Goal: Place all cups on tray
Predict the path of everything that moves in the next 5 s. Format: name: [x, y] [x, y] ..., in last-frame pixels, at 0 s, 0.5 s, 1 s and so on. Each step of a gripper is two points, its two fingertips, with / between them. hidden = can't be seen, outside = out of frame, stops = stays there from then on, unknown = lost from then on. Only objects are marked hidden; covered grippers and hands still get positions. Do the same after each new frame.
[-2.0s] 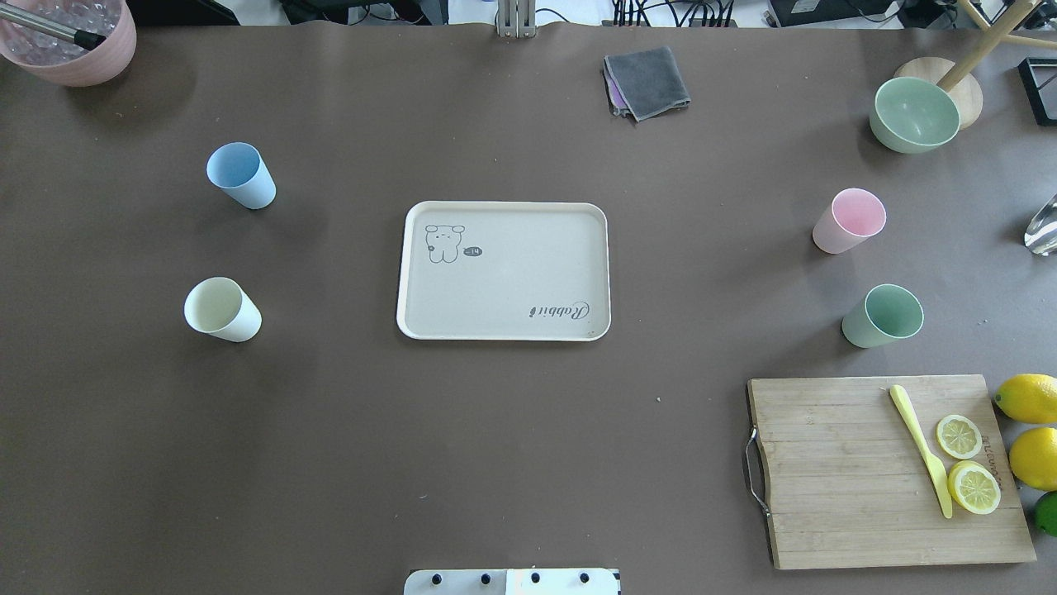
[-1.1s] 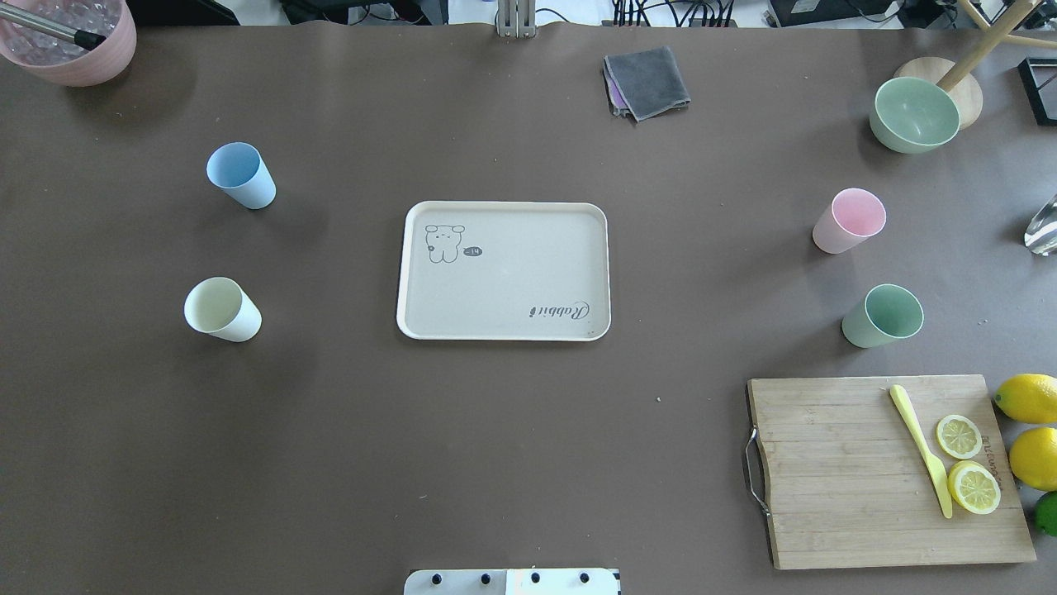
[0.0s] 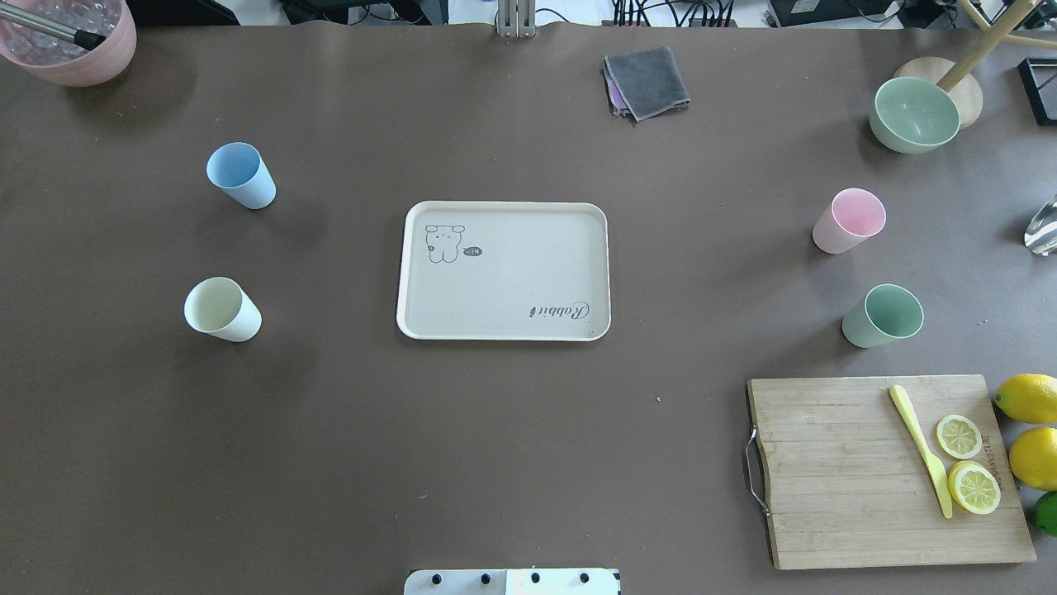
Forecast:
cream cup: [223, 309] [223, 309] [223, 309] [223, 309] [223, 309] [263, 297] [327, 278] [396, 279] [432, 291] stops
robot's left gripper: outside outside [93, 223]/[148, 233] [152, 265]/[206, 277] [176, 288]/[223, 301] [212, 297]/[227, 301] [287, 270]/[289, 271] [391, 274]/[393, 274] [410, 287]/[414, 288] [354, 244]/[406, 254] [184, 191]/[246, 215]
robot's right gripper: outside outside [1019, 187]/outside [1008, 192]/outside [1008, 193]/outside [1008, 194]/outside [1009, 194]/outside [1009, 195]/outside [1008, 196]/outside [984, 189]/[1051, 188] [893, 185]/[955, 181]

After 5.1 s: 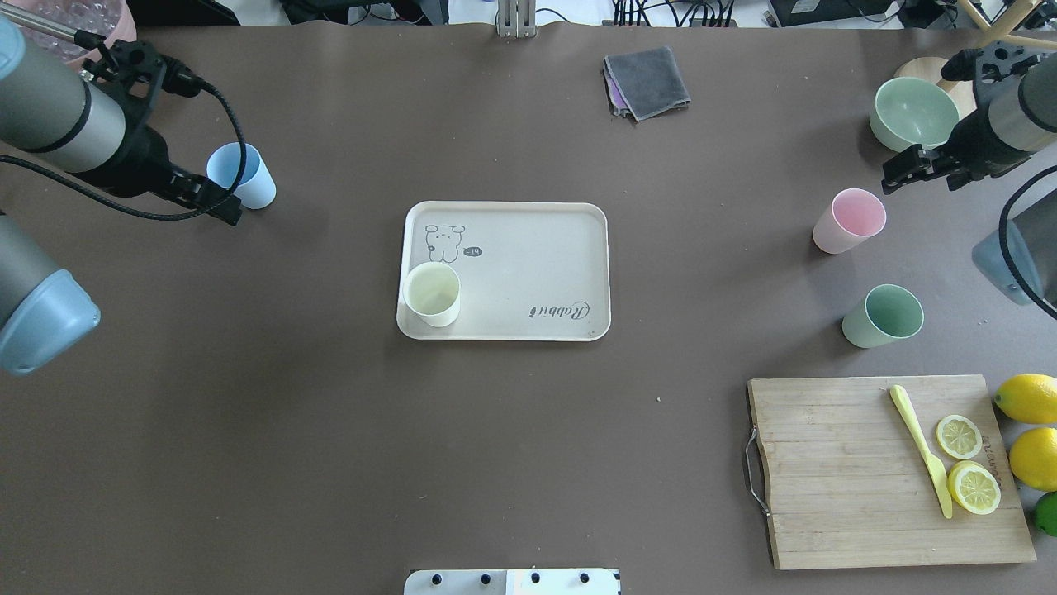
pink cup: [849, 220] [849, 220] [846, 218] [795, 197] [673, 195] [577, 213] [561, 221] stops
robot's left gripper: [173, 191]/[235, 216] [142, 190]/[204, 217] [142, 189]/[204, 215] [140, 190]/[203, 216] [140, 191]/[202, 216] [140, 191]/[203, 217] [141, 192]/[203, 217] [142, 192]/[203, 217] [140, 151]/[201, 170] [164, 114]/[222, 125] [182, 125]/[237, 136]
robot's right gripper: [886, 188]/[947, 184] [853, 219]/[909, 213] [858, 228]/[885, 225] [821, 199]/[823, 199] [688, 199]/[690, 200] [587, 220]/[588, 221] [573, 209]/[594, 216] [590, 170]/[652, 188] [732, 163]/[805, 174] [829, 181]/[907, 187] [844, 187]/[923, 191]

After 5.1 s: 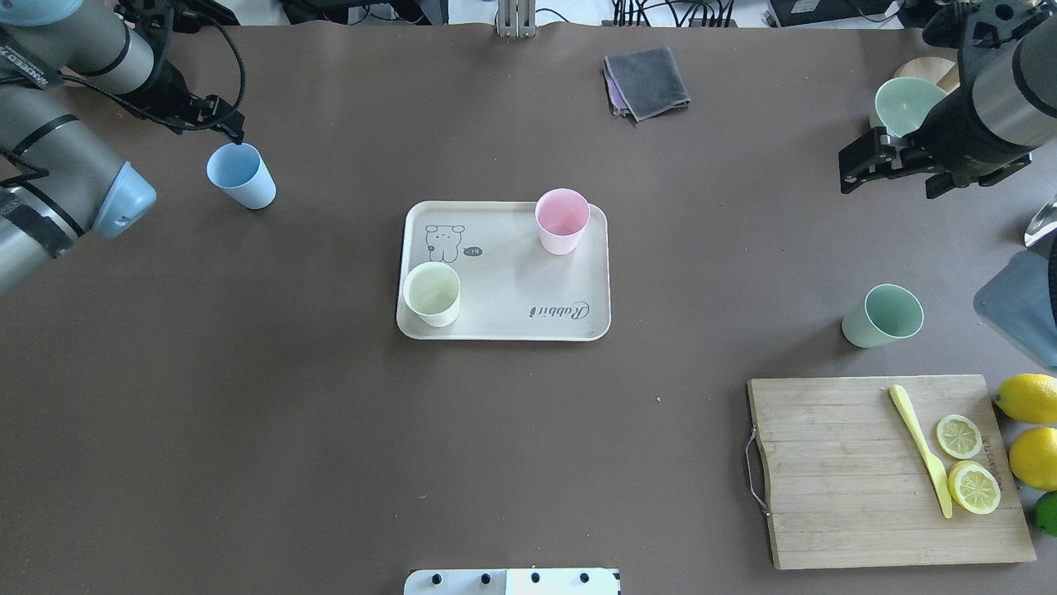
blue cup: [241, 175] [242, 175] [254, 176] [327, 188] [399, 200] [436, 212] [451, 223] stops
robot's left gripper: [183, 128]/[238, 139] [200, 163]/[250, 174] [228, 177]/[239, 180] [272, 161]/[273, 161] [380, 195]/[382, 195] [424, 226]/[425, 226] [413, 217]/[433, 219] [267, 151]/[328, 164] [133, 129]/[191, 152] [125, 129]/[184, 152] [124, 126]/[183, 150]
robot's right gripper: [844, 187]/[923, 191] [844, 188]/[923, 192] [845, 188]/[924, 192] [850, 193]/[929, 196] [888, 205]/[966, 200] [919, 216]/[996, 207] [922, 222]/[998, 213] [939, 248]/[1015, 241] [915, 277]/[979, 272] [893, 301]/[948, 295] [888, 317]/[923, 312]

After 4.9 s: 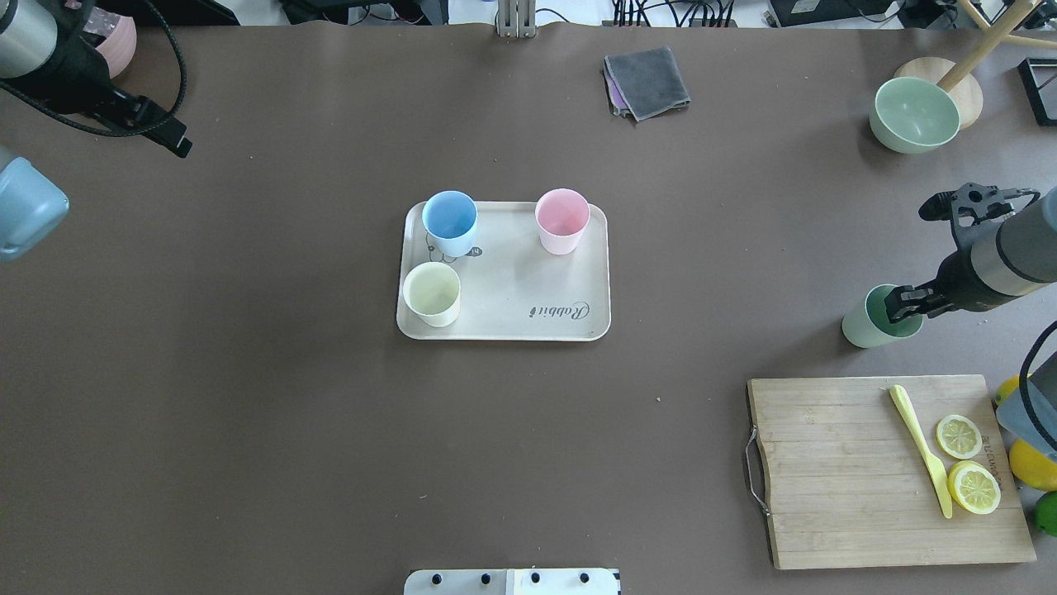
green cup: [884, 316] [790, 298] [696, 281] [607, 270] [564, 279] stops
robot's left gripper: [124, 127]/[183, 150] [125, 127]/[184, 150] [128, 130]/[187, 152] [131, 130]/[191, 152] [134, 131]/[193, 153] [126, 134]/[186, 156] [10, 135]/[74, 158] outside outside outside outside
robot's right gripper: [887, 315]/[928, 310] [885, 310]/[888, 309] [761, 267]/[764, 268] [620, 278]/[623, 279] [580, 280]/[585, 281] [597, 217]/[649, 230] [768, 161]/[835, 163] [1034, 172]/outside outside outside outside

